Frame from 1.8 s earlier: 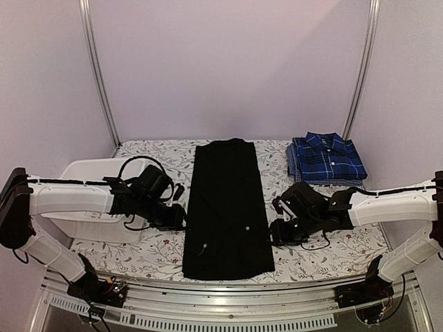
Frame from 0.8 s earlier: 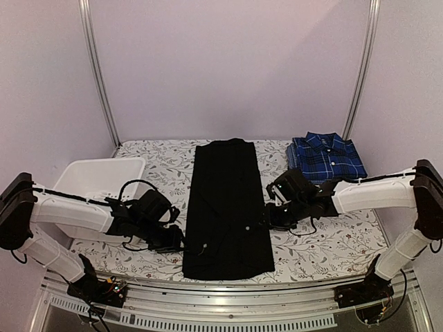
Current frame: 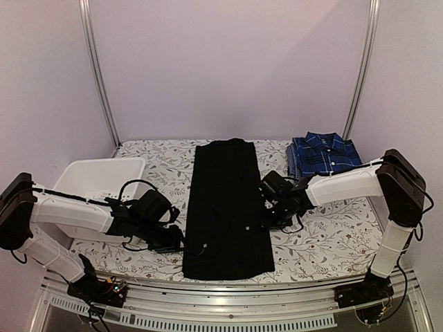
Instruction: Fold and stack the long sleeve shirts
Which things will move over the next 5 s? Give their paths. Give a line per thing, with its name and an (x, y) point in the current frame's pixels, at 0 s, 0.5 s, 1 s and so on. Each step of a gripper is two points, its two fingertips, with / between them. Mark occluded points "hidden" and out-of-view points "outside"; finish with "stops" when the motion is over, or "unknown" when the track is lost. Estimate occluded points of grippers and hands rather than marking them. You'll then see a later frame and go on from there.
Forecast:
robot's left gripper: (181, 250)/(189, 249) (181, 250)/(189, 249) (181, 250)/(189, 249) (181, 250)/(189, 249) (182, 250)/(190, 249) (185, 248)/(193, 247) (190, 242)/(198, 241) (204, 210)/(211, 209) (226, 172)/(232, 171) (222, 173)/(227, 171) (225, 161)/(231, 159)
robot's right gripper: (261, 226)/(267, 225) (263, 224)/(264, 224) (260, 231)/(260, 231) (261, 236)/(261, 236) (260, 242)/(260, 242) (260, 250)/(260, 250) (261, 260)/(261, 260) (255, 228)/(263, 228) (241, 176)/(244, 177) (241, 184)/(244, 185) (243, 174)/(247, 175)

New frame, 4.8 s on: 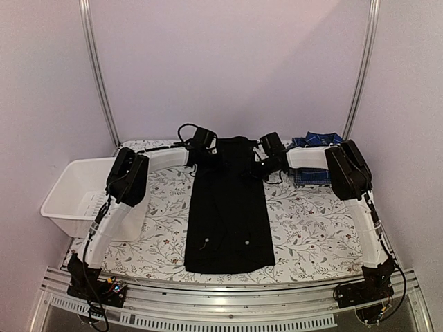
black long sleeve shirt: (229, 210) (230, 208) (230, 208) (230, 208) (230, 208) (230, 208) (230, 208) (229, 210) (228, 213) (227, 196) (227, 179)
robot's left gripper: (224, 167)/(229, 165) (215, 154)/(225, 151) (186, 175)/(200, 174) (173, 226)/(185, 225) (176, 242)/(188, 240) (186, 244)/(196, 242) (191, 246)/(197, 244) (193, 248)/(195, 247) (190, 253)/(190, 253) (197, 208)/(197, 208) (201, 191)/(202, 191)
robot's right gripper: (241, 176)/(244, 177) (249, 162)/(256, 164) (256, 171)/(272, 173) (268, 209)/(285, 213) (268, 239)/(282, 242) (264, 243)/(275, 248) (264, 243)/(272, 246) (266, 244)/(268, 245) (265, 250)/(265, 250) (252, 201)/(252, 201) (255, 188)/(255, 188)

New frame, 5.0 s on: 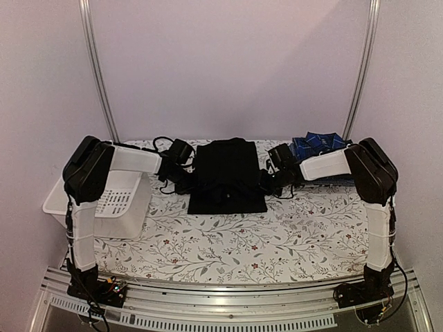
black long sleeve shirt: (227, 178) (229, 190) (229, 199) (229, 204) stops
robot's left gripper: (202, 191)/(202, 191) (202, 211)/(202, 211) (193, 213)/(197, 212) (181, 206)/(196, 204) (182, 228)/(193, 229) (189, 232)/(198, 233) (199, 224)/(200, 224) (202, 200)/(204, 199) (190, 182)/(204, 179) (210, 196)/(215, 195) (213, 199)/(218, 198)
robot's right gripper: (255, 189)/(255, 189) (259, 210)/(259, 210) (262, 210)/(266, 213) (258, 206)/(272, 209) (257, 230)/(270, 228) (257, 229)/(267, 228) (257, 220)/(258, 219) (255, 193)/(261, 193) (255, 184)/(270, 185) (243, 190)/(251, 190) (244, 199)/(251, 198)

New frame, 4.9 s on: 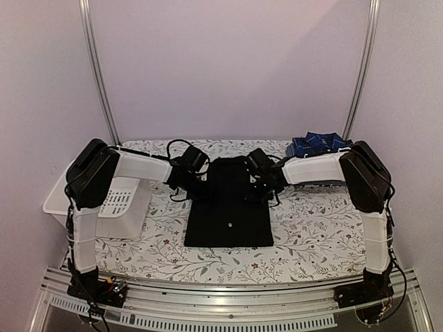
robot's left gripper: (213, 199)/(218, 199) (212, 195)/(218, 194) (198, 199)/(206, 199) (184, 227)/(191, 227) (179, 236)/(186, 237) (178, 245)/(185, 245) (180, 247)/(187, 247) (181, 247)/(188, 248) (187, 246)/(191, 246) (188, 246)/(188, 246) (189, 227)/(189, 227)
robot's right gripper: (245, 199)/(251, 199) (247, 195)/(258, 195) (255, 199)/(262, 199) (260, 203)/(267, 203) (264, 229)/(270, 229) (267, 245)/(272, 245) (269, 247)/(276, 247) (270, 247)/(275, 247) (269, 247)/(271, 247) (271, 246)/(271, 246) (267, 221)/(267, 221)

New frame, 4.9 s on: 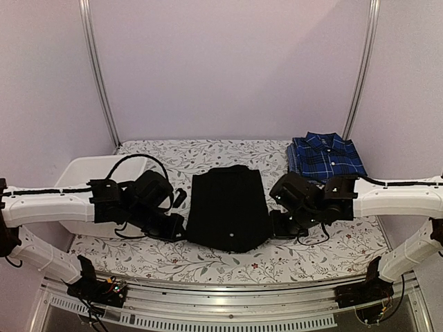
black long sleeve shirt: (228, 209) (229, 196) (231, 201) (234, 212) (235, 216) stops
robot's left gripper: (187, 237)/(187, 237) (195, 173)/(195, 173) (199, 191)/(199, 191) (194, 194)/(194, 194) (189, 181)/(201, 179) (190, 193)/(201, 192) (197, 214)/(208, 214) (206, 219)/(216, 218) (211, 226)/(220, 227) (194, 222)/(205, 222) (187, 224)/(199, 222)
robot's right gripper: (270, 234)/(270, 234) (259, 165)/(259, 165) (260, 188)/(260, 188) (273, 192)/(273, 192) (270, 179)/(281, 183) (237, 181)/(247, 181) (233, 198)/(242, 197) (238, 192)/(247, 192) (257, 191)/(264, 191) (256, 186)/(267, 186) (232, 212)/(244, 209)

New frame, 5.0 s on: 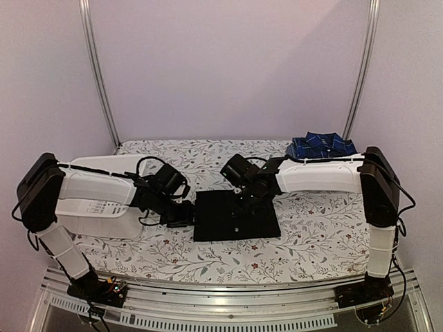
black long sleeve shirt: (236, 215) (236, 216) (236, 216) (234, 216) (227, 218) (214, 217) (210, 210) (198, 194) (191, 187) (192, 191) (203, 197)
robot's left gripper: (187, 225)/(199, 223) (191, 222)/(202, 220) (198, 218)/(202, 218) (198, 218)/(199, 218) (190, 212)/(191, 212) (184, 202)/(184, 202) (183, 191)/(184, 191) (187, 168)/(187, 168) (211, 166)/(211, 166) (209, 169)/(209, 169) (230, 179)/(235, 179)
robot's right gripper: (231, 210)/(243, 207) (234, 221)/(247, 218) (243, 213)/(257, 211) (268, 226)/(280, 224) (265, 227)/(275, 226) (252, 221)/(256, 221) (245, 223)/(249, 223) (216, 215)/(219, 215) (184, 213)/(188, 214) (195, 214)/(199, 216) (246, 214)/(256, 217)

